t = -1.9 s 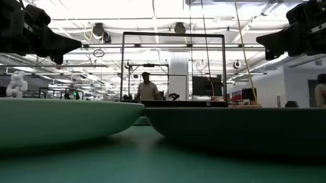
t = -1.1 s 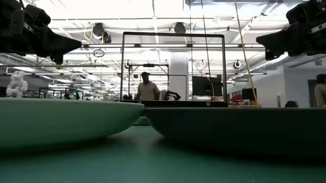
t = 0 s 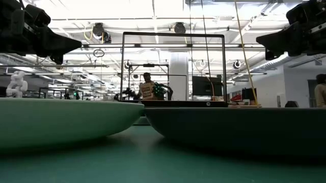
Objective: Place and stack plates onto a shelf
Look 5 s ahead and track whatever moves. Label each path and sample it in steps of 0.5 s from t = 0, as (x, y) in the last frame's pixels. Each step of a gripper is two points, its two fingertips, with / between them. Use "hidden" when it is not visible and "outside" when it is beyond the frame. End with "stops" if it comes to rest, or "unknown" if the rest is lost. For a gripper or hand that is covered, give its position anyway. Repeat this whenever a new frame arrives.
robot's left gripper: (81, 44)/(81, 44) (81, 44)/(81, 44) (81, 44)/(81, 44) (81, 44)/(81, 44) (81, 44)/(81, 44) (81, 44)/(81, 44) (81, 44)/(81, 44) (81, 44)/(81, 44) (81, 46)/(81, 45) (82, 28)/(82, 28) outside
robot's right gripper: (257, 42)/(257, 42) (257, 42)/(257, 42) (257, 42)/(257, 42) (252, 28)/(252, 28) outside outside outside outside (231, 29)/(231, 29) (241, 30)/(241, 30) (245, 29)/(245, 29)

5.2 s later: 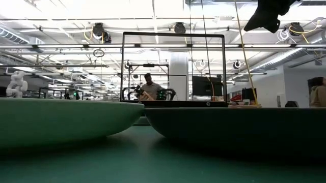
dark gray plate: (247, 131) (247, 131) (247, 131) (247, 131) (247, 131) (247, 131) (247, 131) (247, 131) (247, 131) (237, 130) (232, 25)
light green plate: (56, 123) (56, 123) (56, 123) (56, 123) (56, 123) (56, 123) (56, 123) (56, 123) (56, 123) (48, 123) (49, 123)
robot's left gripper: outside outside (100, 0)/outside (99, 2)/(99, 1) (99, 4)/(98, 3) stops
robot's right gripper: (244, 30)/(244, 30) (240, 35)/(240, 35) (256, 41)/(256, 41) (289, 56)/(289, 56) (275, 57)/(290, 67) (264, 54)/(285, 70) (272, 81)/(292, 95) (277, 100)/(292, 109) (276, 114)/(283, 118) (275, 99)/(275, 100) (271, 42)/(272, 42)

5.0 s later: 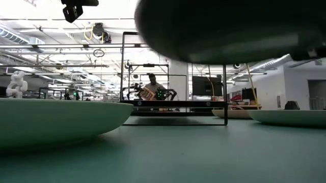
dark gray plate: (232, 25) hidden hidden hidden hidden (164, 47) (160, 78) (162, 86) (164, 93) (164, 97) (164, 100)
robot's left gripper: (98, 5)/(98, 4) (98, 5)/(98, 4) (98, 5)/(98, 4) (99, 7)/(99, 6) (101, 10)/(101, 9) stops
robot's right gripper: (271, 42)/(272, 42) outside outside outside (189, 33)/(189, 33) (182, 62)/(182, 62) (182, 87)/(183, 87) (185, 96)/(185, 97) (187, 98)/(188, 99) (187, 98)/(187, 98) (188, 100)/(190, 101)

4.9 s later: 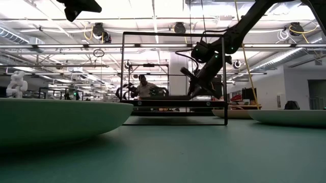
light green plate: (49, 123) (49, 123) (49, 123) (49, 123) (49, 123) (49, 123) (49, 123) (49, 123) (47, 113) (45, 100) (43, 93)
robot's left gripper: (102, 11)/(101, 10) (103, 9)/(103, 8) (103, 9)/(103, 8) (96, 19)/(96, 19) (91, 18)/(91, 17) (84, 28)/(81, 20) (79, 53)/(65, 41) (68, 85)/(48, 78) (68, 119)/(48, 119) (72, 128)/(62, 129) (72, 109)/(72, 109)
robot's right gripper: (188, 100)/(189, 101) (187, 98)/(191, 101) (189, 88)/(194, 92) (195, 74)/(200, 78) (205, 61)/(210, 65) (223, 59)/(230, 65) (224, 53)/(231, 59) (228, 47)/(233, 54) (229, 32)/(233, 40) (231, 27)/(235, 36) (232, 29)/(235, 37)

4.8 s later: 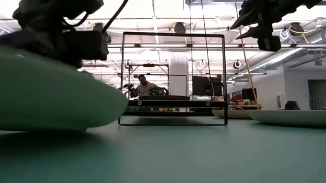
light green plate: (43, 93) hidden hidden hidden hidden (160, 54) (161, 72) (166, 85) (170, 91) stops
robot's left gripper: (73, 122)/(70, 122) (74, 80)/(73, 80) (87, 16)/(86, 15) (126, 0)/outside (133, 31)/(133, 31) (136, 62)/(136, 62) (134, 77)/(134, 77) (138, 89)/(138, 89) (139, 95)/(140, 94) (136, 95)/(140, 94) (132, 86)/(138, 83)
robot's right gripper: (231, 27)/(235, 36) (230, 31)/(234, 39) (230, 34)/(234, 42) (229, 36)/(233, 44) (228, 37)/(233, 44) (228, 36)/(233, 44) (227, 41)/(232, 48) (231, 48)/(236, 54) stops

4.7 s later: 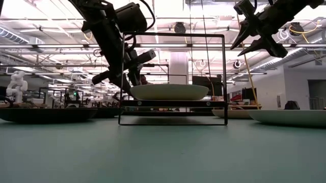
beige plate: (240, 114) (240, 114) (240, 114) (240, 114) (240, 114) (240, 112) (232, 99) (222, 84) (211, 61) (198, 45) (182, 47)
robot's left gripper: (135, 96)/(141, 93) (119, 80)/(125, 77) (113, 69)/(119, 66) (106, 59)/(112, 55) (105, 56)/(110, 52) (102, 54)/(108, 49) (100, 54)/(106, 49) (97, 55)/(103, 50) stops
robot's right gripper: (231, 48)/(237, 54) (234, 50)/(239, 56) (248, 66)/(255, 70) (265, 88)/(276, 92) (267, 108)/(279, 114) (269, 113)/(278, 118) (268, 112)/(269, 113) (244, 95)/(244, 95) (229, 72)/(229, 72) (217, 56)/(217, 56) (200, 58)/(200, 58)

